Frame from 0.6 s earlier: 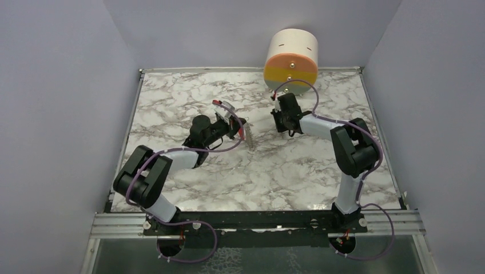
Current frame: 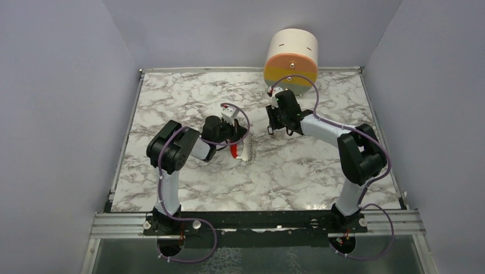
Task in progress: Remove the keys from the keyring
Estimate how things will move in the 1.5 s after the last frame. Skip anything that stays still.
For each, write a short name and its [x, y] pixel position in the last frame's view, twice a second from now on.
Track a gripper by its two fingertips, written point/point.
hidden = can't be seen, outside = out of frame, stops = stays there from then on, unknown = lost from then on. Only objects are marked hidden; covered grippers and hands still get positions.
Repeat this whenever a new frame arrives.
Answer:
robot's left gripper: [247, 129]/[247, 129] [242, 126]/[245, 128] [239, 119]/[252, 126] [231, 110]/[246, 118]
robot's right gripper: [270, 124]/[275, 122] [268, 118]/[278, 114] [275, 111]/[286, 107] [291, 99]/[306, 96]

